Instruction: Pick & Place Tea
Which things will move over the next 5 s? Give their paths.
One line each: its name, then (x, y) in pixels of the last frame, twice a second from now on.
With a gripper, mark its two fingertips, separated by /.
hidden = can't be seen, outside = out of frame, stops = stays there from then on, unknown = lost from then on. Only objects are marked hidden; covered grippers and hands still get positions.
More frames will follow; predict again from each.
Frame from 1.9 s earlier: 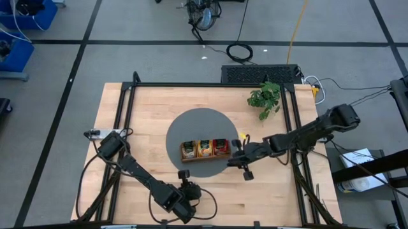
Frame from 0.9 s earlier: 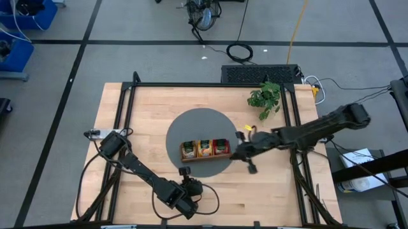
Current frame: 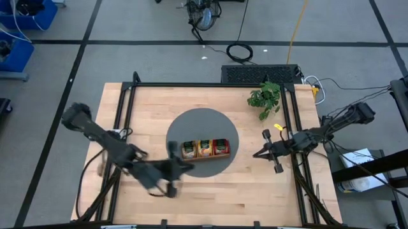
robot's left gripper: (198, 166)/(198, 168) (170, 147)/(170, 149) (169, 140)/(169, 141) (162, 135)/(162, 135) (161, 133)/(161, 133) (163, 136)/(163, 136) stops
robot's right gripper: (253, 155)/(253, 155) (257, 152)/(257, 152) (255, 142)/(255, 142) (256, 141)/(256, 141) (258, 142)/(258, 142) (256, 140)/(256, 140) stops

